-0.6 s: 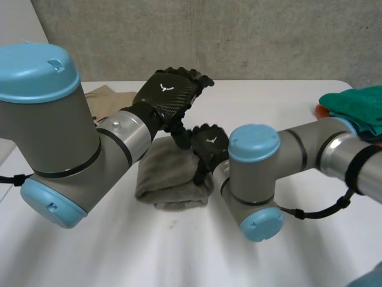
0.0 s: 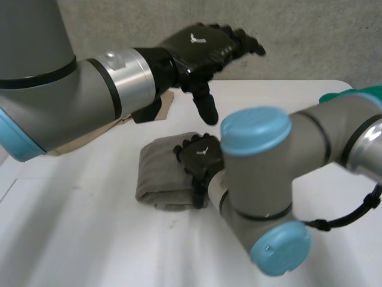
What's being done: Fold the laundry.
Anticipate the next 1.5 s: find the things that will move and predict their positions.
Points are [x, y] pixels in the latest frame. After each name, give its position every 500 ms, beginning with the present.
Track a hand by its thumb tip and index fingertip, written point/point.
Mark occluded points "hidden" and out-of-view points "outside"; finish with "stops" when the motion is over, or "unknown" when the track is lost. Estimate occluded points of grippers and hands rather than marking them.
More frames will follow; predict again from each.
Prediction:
folded gray towel: [175, 172] [175, 172] [178, 156] [255, 100]
left black robot hand: [212, 122]/[263, 53] [211, 158]/[267, 105] [211, 154]/[266, 96] [201, 109]/[255, 33]
right black robot hand: [198, 206]/[177, 152] [179, 210]/[162, 168] [181, 181]/[170, 155] [267, 94]/[260, 65]

